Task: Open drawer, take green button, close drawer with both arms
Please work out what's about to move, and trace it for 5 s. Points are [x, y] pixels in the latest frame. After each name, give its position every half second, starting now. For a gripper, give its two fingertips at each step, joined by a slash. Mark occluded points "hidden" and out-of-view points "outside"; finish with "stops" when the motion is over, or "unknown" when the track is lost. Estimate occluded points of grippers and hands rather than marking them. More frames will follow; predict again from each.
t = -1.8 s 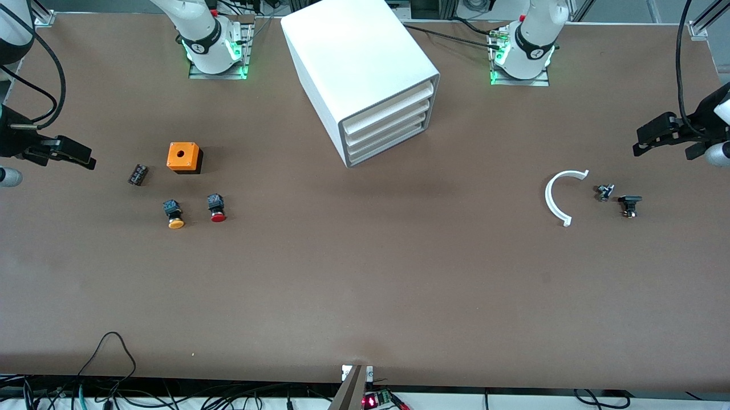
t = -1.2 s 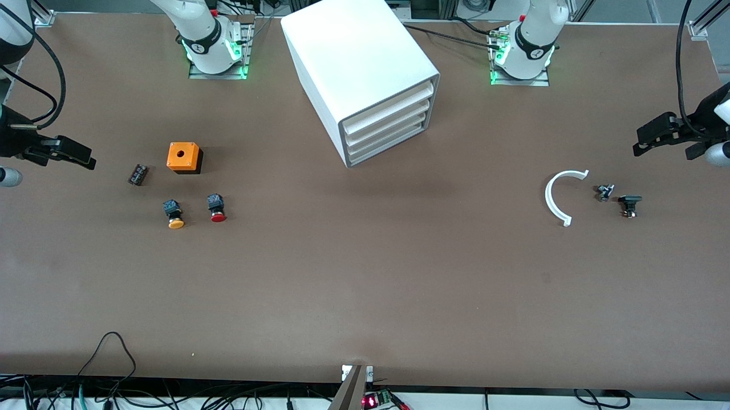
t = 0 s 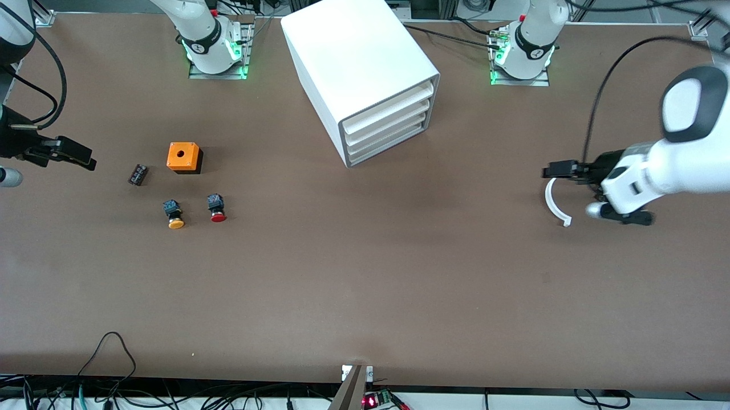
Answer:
white drawer: [365, 99] [365, 99] [365, 99] [365, 99] [365, 99] [384, 127] [406, 160] stops
robot's left gripper: [546, 173]/[578, 180] [488, 174]/[508, 178] [429, 152]/[441, 162] [404, 125]/[414, 136] [397, 117]/[405, 124] [414, 144]/[416, 146] [441, 182]/[443, 184] [463, 210]/[475, 218] [510, 211]/[529, 225] [560, 179]/[592, 197] [580, 154]/[623, 154]
robot's right gripper: [48, 163]/[92, 166] [59, 164]/[102, 166] [83, 158]/[127, 157] [141, 151]/[184, 141] [168, 145]/[211, 132] [171, 140]/[213, 126] [220, 153]/[259, 134] [318, 171]/[346, 144] [385, 173]/[401, 142] [400, 183]/[401, 151] [405, 181]/[400, 153]

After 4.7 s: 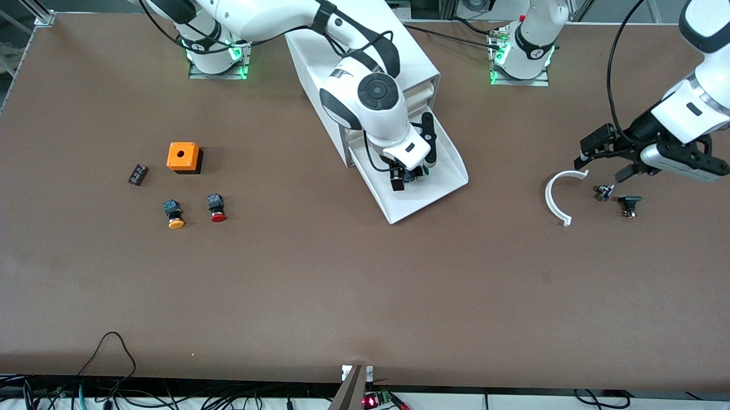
green push button: [414, 172] [414, 172] [414, 172] [414, 172] [414, 172] [414, 172] [408, 185] [396, 199] [341, 205] [287, 212] [267, 214]
robot's left gripper: [575, 168]/[613, 180] [584, 146]/[626, 144] [601, 147]/[645, 143] [604, 152]/[649, 147] [605, 153]/[649, 148] [605, 153]/[649, 149] [605, 161]/[649, 157] [586, 195]/[627, 192] [504, 222]/[535, 212] [449, 223]/[473, 208] [437, 222]/[459, 205]
robot's right gripper: [399, 185]/[398, 154] [408, 181]/[402, 154] [406, 184]/[400, 156] [408, 184]/[402, 157] [410, 182]/[405, 161] [410, 179]/[407, 167] [420, 180]/[419, 168] [381, 213]/[389, 200] [309, 236]/[323, 231] [254, 229]/[268, 228] [253, 213]/[266, 215]

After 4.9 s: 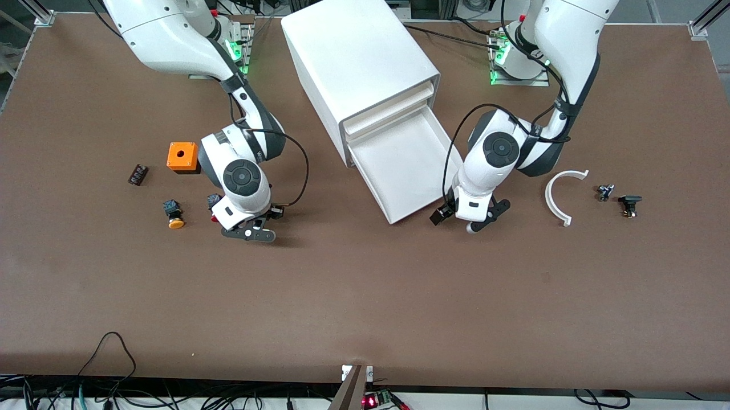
white drawer: [406, 161] [402, 155] [388, 133] [375, 113] [368, 104] [366, 101] stops
robot's left gripper: [436, 221]/[458, 205] [432, 213]/[454, 197] [411, 186]/[435, 174] [395, 163]/[421, 153] [387, 155]/[414, 146] [381, 145]/[408, 136] [391, 158]/[417, 147] [476, 212]/[496, 190] [561, 184]/[590, 165] [611, 143]/[651, 130] [606, 137]/[653, 134]
robot's right gripper: [252, 216]/[265, 217] [250, 205]/[268, 210] [231, 207]/[263, 217] [201, 208]/[237, 222] [171, 200]/[212, 213] [99, 186]/[146, 191] [60, 181]/[108, 180] [67, 151]/[113, 150] [67, 152]/[109, 153] [62, 146]/[105, 149] [62, 144]/[105, 147]

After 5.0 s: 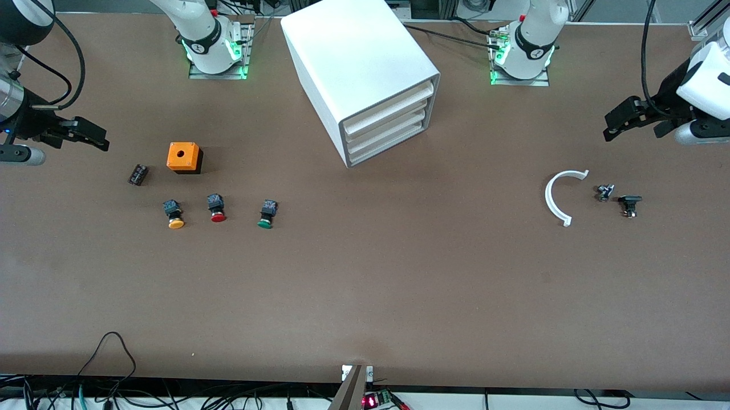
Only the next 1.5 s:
robot's left gripper: [607, 137]/[653, 134] [603, 136]/[650, 134] [583, 140]/[629, 140] [586, 141]/[632, 141]

